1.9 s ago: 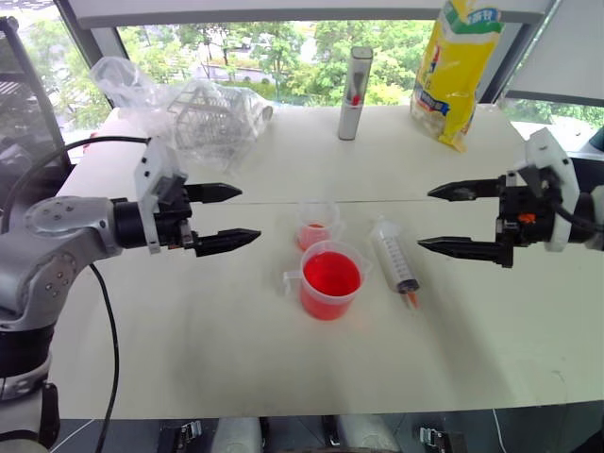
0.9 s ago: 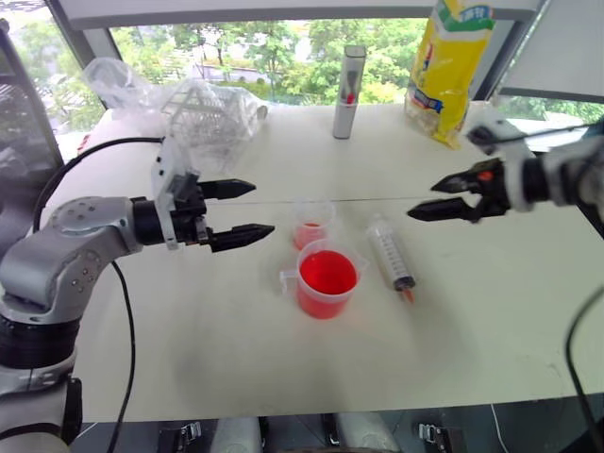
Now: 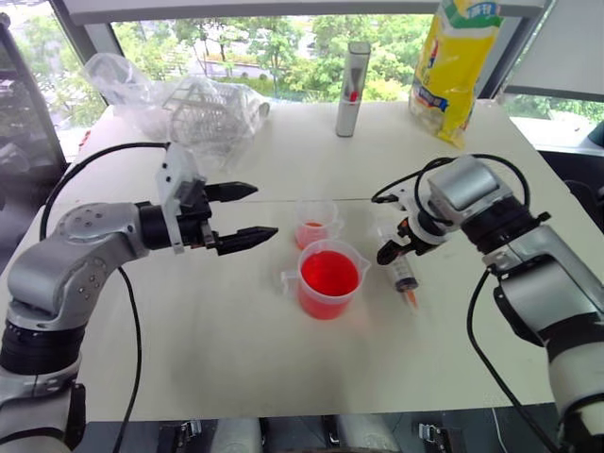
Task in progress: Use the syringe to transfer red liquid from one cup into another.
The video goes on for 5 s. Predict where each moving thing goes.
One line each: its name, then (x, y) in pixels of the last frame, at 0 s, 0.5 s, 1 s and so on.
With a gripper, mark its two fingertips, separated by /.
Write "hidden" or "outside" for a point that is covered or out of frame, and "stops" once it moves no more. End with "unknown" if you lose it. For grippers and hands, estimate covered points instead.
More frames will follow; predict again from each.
clear plastic syringe with orange tip: (395, 260) (397, 244) (402, 127) (368, 166) (341, 219) (334, 236) (333, 239) (332, 240) (327, 247) (333, 240) (339, 233)
left gripper: (278, 230)/(259, 190) (281, 224)/(260, 182) (293, 197)/(276, 153) (307, 175)/(299, 127) (317, 195)/(317, 144) (321, 212)/(325, 160) (324, 228)/(330, 175) (331, 239)/(337, 192) (337, 224)/(338, 208) (346, 211)/(345, 202) (354, 201)/(353, 192)
right gripper: (379, 261)/(395, 243) (380, 247)/(392, 234) (376, 142)/(398, 127) (341, 183)/(368, 167) (317, 229)/(339, 213) (313, 245)/(332, 228) (313, 249)/(331, 231) (313, 252)/(331, 233) (308, 260)/(327, 239) (313, 253)/(332, 234) (318, 248)/(338, 231)

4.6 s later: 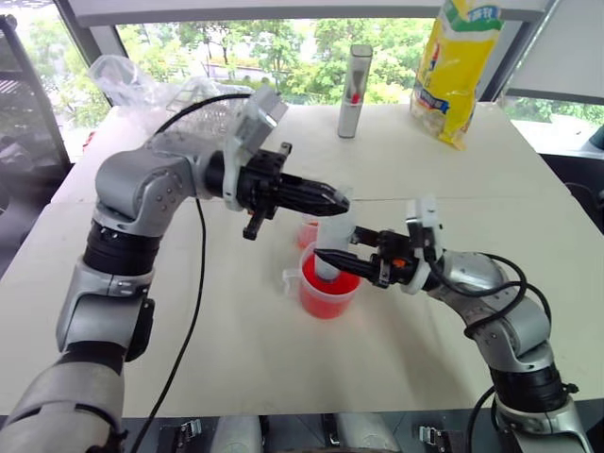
clear plastic syringe with orange tip: (334, 238) (341, 232) (341, 231) (342, 231) (333, 238) (334, 225) (357, 142) (351, 114) (323, 146) (317, 155) (317, 158)
left gripper: (348, 209)/(347, 199) (355, 199)/(354, 191) (356, 196)/(355, 187) (356, 195)/(356, 186) (350, 196)/(352, 152) (314, 177)/(308, 131) (301, 166)/(290, 125) (305, 145)/(289, 104) (314, 115)/(292, 74) (331, 111)/(315, 84) (336, 104)/(331, 96)
right gripper: (314, 251)/(333, 232) (319, 247)/(339, 230) (320, 250)/(340, 233) (320, 251)/(340, 233) (312, 262)/(331, 241) (313, 247)/(333, 227) (327, 181)/(354, 159) (324, 144)/(348, 125) (304, 167)/(320, 150) (300, 174)/(314, 158) (300, 178)/(314, 162)

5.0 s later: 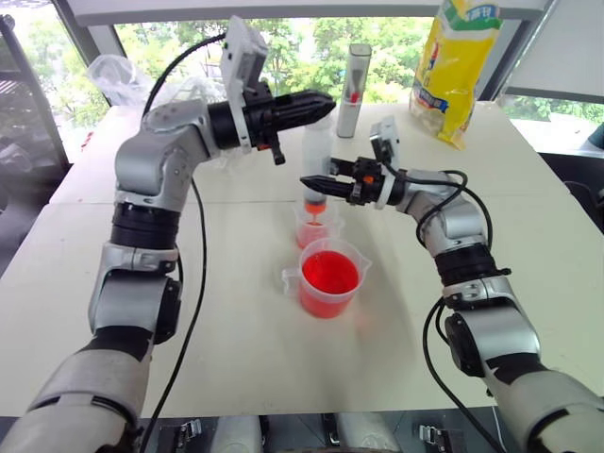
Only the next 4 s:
clear plastic syringe with orange tip: (317, 158) (315, 164) (317, 166) (317, 168) (322, 158) (326, 152) (330, 151) (386, 144) (411, 251)
left gripper: (336, 104)/(331, 96) (336, 112)/(331, 106) (335, 121)/(331, 114) (335, 125)/(331, 118) (337, 150)/(317, 119) (315, 160)/(292, 128) (286, 174)/(262, 143) (291, 187)/(266, 157) (287, 199)/(262, 169)
right gripper: (300, 178)/(314, 162) (299, 182)/(312, 166) (300, 182)/(314, 166) (300, 183)/(314, 167) (306, 173)/(320, 155) (309, 164)/(325, 148) (313, 160)/(329, 146) (367, 144)/(381, 140) (392, 252)/(405, 238)

